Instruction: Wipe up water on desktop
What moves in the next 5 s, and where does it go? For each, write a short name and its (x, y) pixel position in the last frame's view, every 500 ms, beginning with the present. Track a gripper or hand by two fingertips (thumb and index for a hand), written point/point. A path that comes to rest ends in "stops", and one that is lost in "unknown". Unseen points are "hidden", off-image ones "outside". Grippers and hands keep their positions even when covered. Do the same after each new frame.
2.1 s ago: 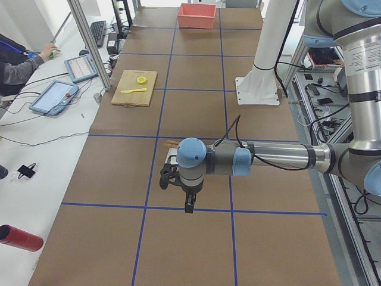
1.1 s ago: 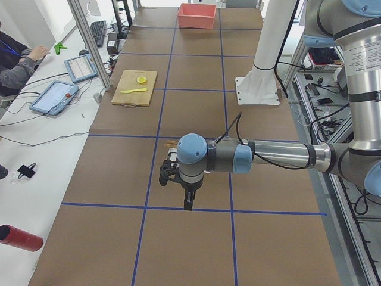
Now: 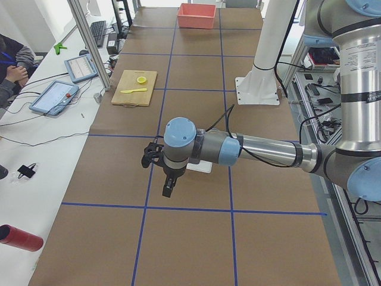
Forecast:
dark gray cloth: hidden hidden hidden hidden hidden (190, 153) (190, 153) (190, 153) (186, 150) (182, 146) (177, 143)
robot's left gripper: (168, 194)/(175, 173) (160, 191)/(169, 171) (161, 182)/(170, 162) (175, 168)/(180, 150) (182, 161)/(187, 144) (184, 155)/(187, 143) (184, 153)/(187, 145) (185, 150)/(186, 148) (185, 147)/(185, 147) (183, 143)/(183, 142) (177, 134)/(177, 133)
robot's right gripper: outside outside outside (191, 4)/outside (190, 6)/(189, 0) stops

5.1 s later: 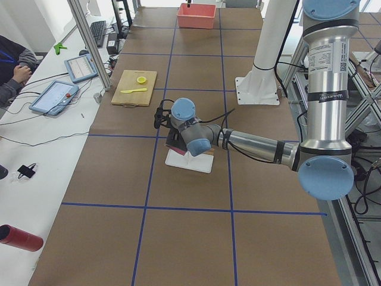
dark gray cloth: (177, 142) (171, 120) (166, 97) (166, 76) (171, 57) (175, 46) (178, 44) (182, 42) stops
hand on the right: (25, 76)/(23, 84) (25, 76)/(23, 84) (25, 76)/(23, 84) (25, 76)/(23, 84) (25, 76)/(23, 84) (24, 74)/(22, 82) (23, 72)/(19, 77) (22, 69)/(17, 72) stops
robot's left gripper: (176, 132)/(176, 131) (165, 109)/(165, 108) (160, 85)/(160, 85) (165, 68)/(165, 68) (168, 54)/(168, 53) (171, 39)/(171, 39) (176, 38)/(176, 38) (179, 39)/(178, 38) (179, 40)/(179, 39) (183, 49)/(178, 43) (185, 67)/(178, 53)
robot's right gripper: (187, 7)/(186, 1) (183, 13)/(180, 7) (181, 21)/(176, 16) (182, 27)/(175, 22) (184, 39)/(177, 33) (187, 46)/(179, 40) (189, 50)/(182, 44) (188, 49)/(182, 45) (185, 46)/(185, 46) (185, 46)/(184, 45) (180, 41)/(180, 41)

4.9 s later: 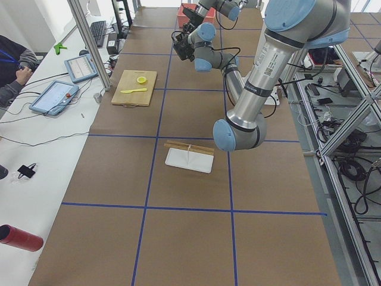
dark gray cloth: (185, 42) (181, 37) (177, 32) (178, 26) (182, 23) (183, 28) (180, 37) (178, 47) (180, 50) (184, 51) (188, 52)
hand on the left: (24, 67)/(30, 69) (26, 69)/(31, 70) (28, 70)/(32, 72) (26, 77)/(30, 77) (26, 81)/(29, 79) (26, 81)/(29, 79) (26, 81)/(29, 79) (26, 81)/(29, 79) (26, 79)/(29, 78) (27, 77)/(30, 76) (27, 75)/(31, 73)
hand on the right: (23, 67)/(18, 70) outside outside (35, 63)/(38, 66) (35, 63)/(38, 65) (35, 63)/(38, 65) (35, 64)/(37, 67) (35, 64)/(37, 66) (33, 65)/(36, 68) (31, 67)/(33, 71) (28, 68)/(30, 74)
robot's left gripper: (186, 62)/(178, 48) (182, 91)/(179, 77) (176, 119)/(178, 105) (173, 161)/(179, 146) (173, 204)/(181, 184) (179, 215)/(186, 194) stops
robot's right gripper: (182, 42)/(181, 42) (175, 35)/(175, 35) (174, 28)/(174, 28) (176, 21)/(176, 21) (182, 19)/(182, 18) (187, 18)/(186, 18) (180, 30)/(180, 30) (179, 43)/(179, 42) (179, 54)/(179, 54) (182, 59)/(182, 59) (189, 48)/(189, 48)

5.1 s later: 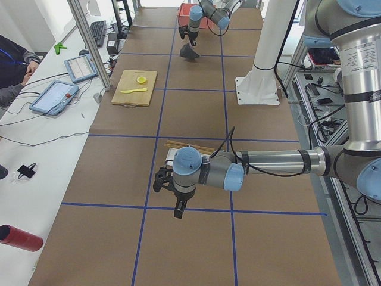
dark gray cloth: (189, 52) (189, 54) (190, 57) (193, 62) (197, 64) (199, 53) (201, 41) (200, 45) (200, 54) (201, 66) (196, 52)
hand on the right: (28, 69)/(30, 74) (27, 69)/(30, 74) (27, 69)/(31, 74) (27, 69)/(31, 74) (23, 63)/(25, 67) (13, 49)/(14, 47) (3, 34)/(2, 28) (1, 32)/(0, 26) (1, 30)/(0, 25) (1, 28)/(0, 21) (1, 25)/(0, 18)
robot's right gripper: (190, 47)/(190, 46) (196, 32)/(196, 31) (192, 43)/(192, 43) (195, 59)/(194, 59) (199, 62)/(199, 61) (200, 48)/(200, 47) (202, 33)/(202, 32) (200, 36)/(200, 35) (203, 51)/(203, 51) (204, 65)/(204, 65) (193, 49)/(193, 49)

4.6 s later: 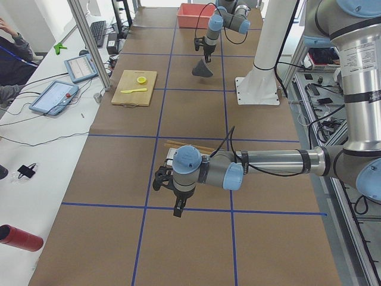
dark gray cloth: (202, 69) (193, 46) (185, 23) (196, 7) (204, 4) (206, 7) (206, 14) (206, 17) stops
robot's left gripper: (179, 212)/(186, 192) (184, 210)/(188, 189) (197, 207)/(199, 186) stops
robot's right gripper: (204, 64)/(204, 64) (189, 42)/(189, 42) (183, 18)/(183, 17) outside outside (208, 2)/(208, 2) (205, 1)/outside outside (189, 4)/outside (194, 6)/(194, 1) (198, 11)/(197, 7)

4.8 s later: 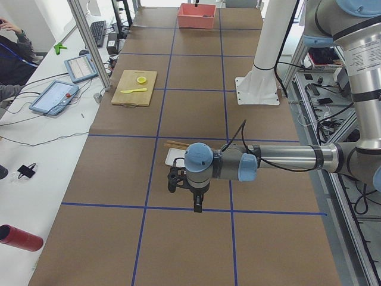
robot's right gripper: (196, 9)/(196, 4) (199, 12)/(198, 8) (201, 7)/(199, 2) (198, 1)/outside stops

